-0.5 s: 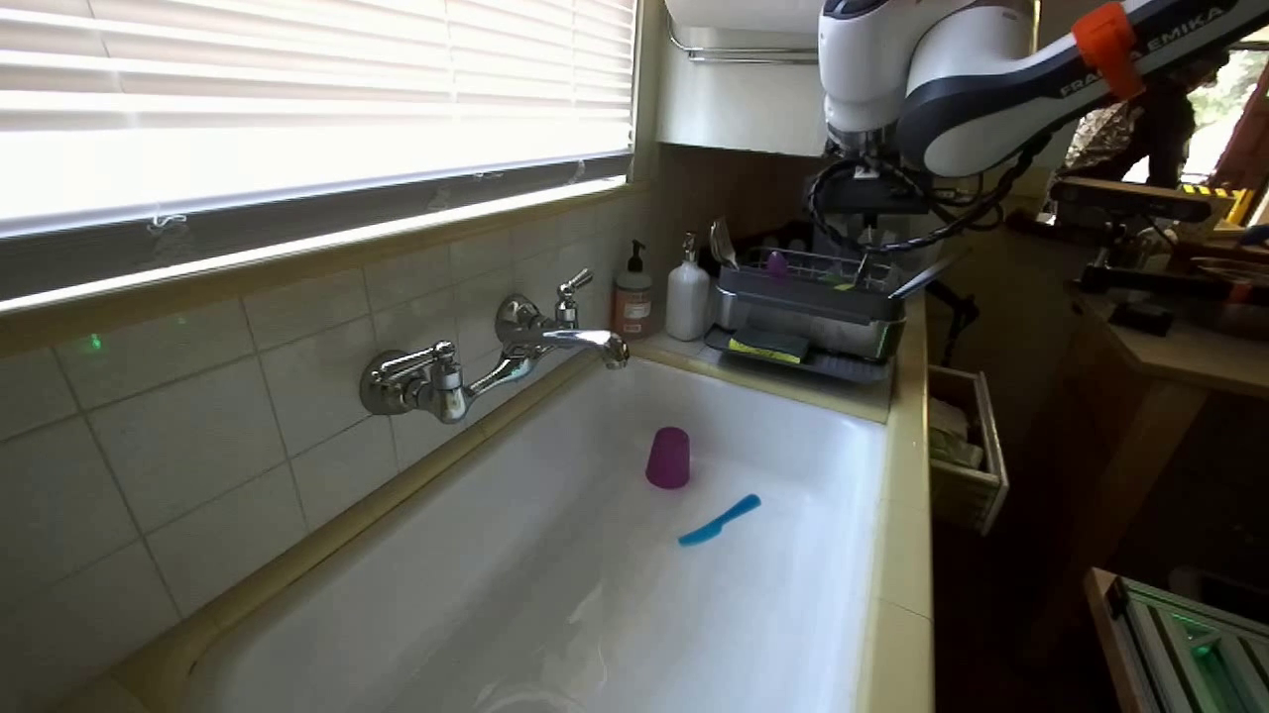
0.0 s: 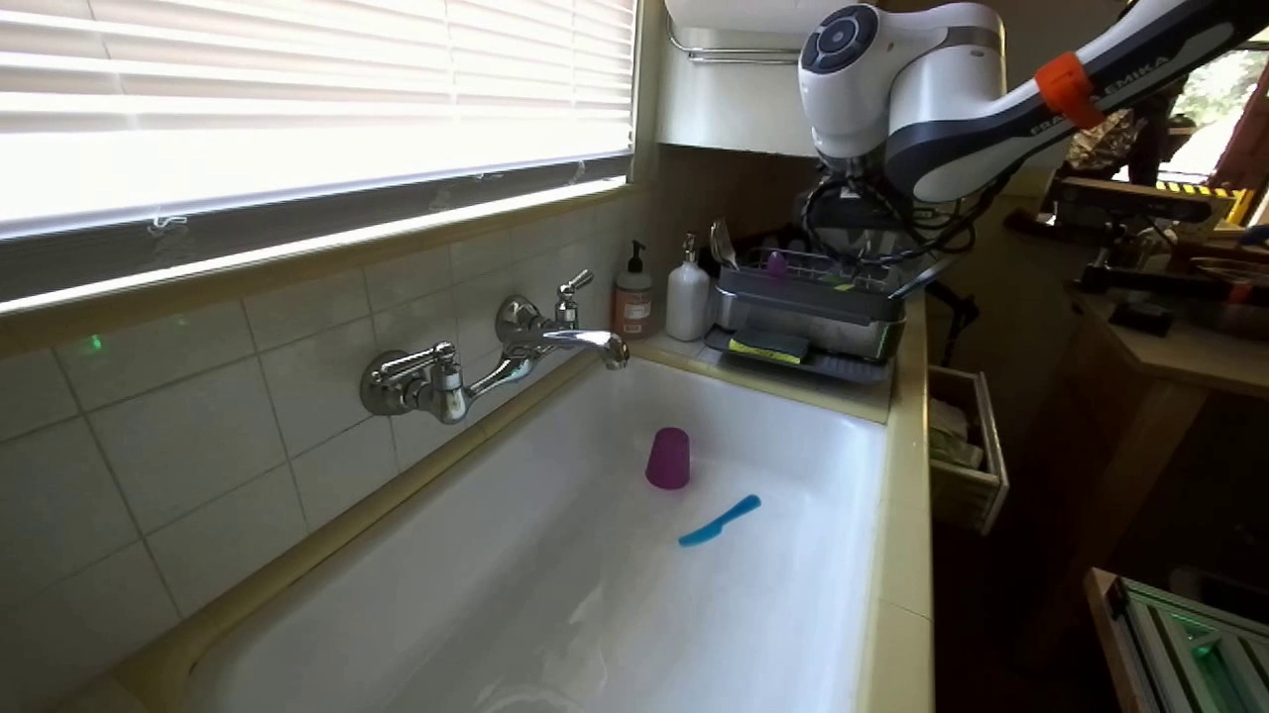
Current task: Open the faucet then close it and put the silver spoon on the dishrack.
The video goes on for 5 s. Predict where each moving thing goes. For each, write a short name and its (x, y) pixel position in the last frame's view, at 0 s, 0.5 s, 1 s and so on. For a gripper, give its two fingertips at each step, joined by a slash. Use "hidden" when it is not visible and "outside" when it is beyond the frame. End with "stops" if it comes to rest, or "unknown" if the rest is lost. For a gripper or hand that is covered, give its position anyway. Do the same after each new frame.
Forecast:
gripper: (871, 214)/(867, 214) (863, 211)/(860, 210) (849, 215)/(846, 215) (838, 227)/(835, 227) (828, 244)/(825, 243) (822, 248)/(818, 247) (819, 251)/(816, 251) (828, 264)/(811, 262) (842, 273)/(796, 268) (846, 257)/(793, 251) (865, 244)/(809, 236)

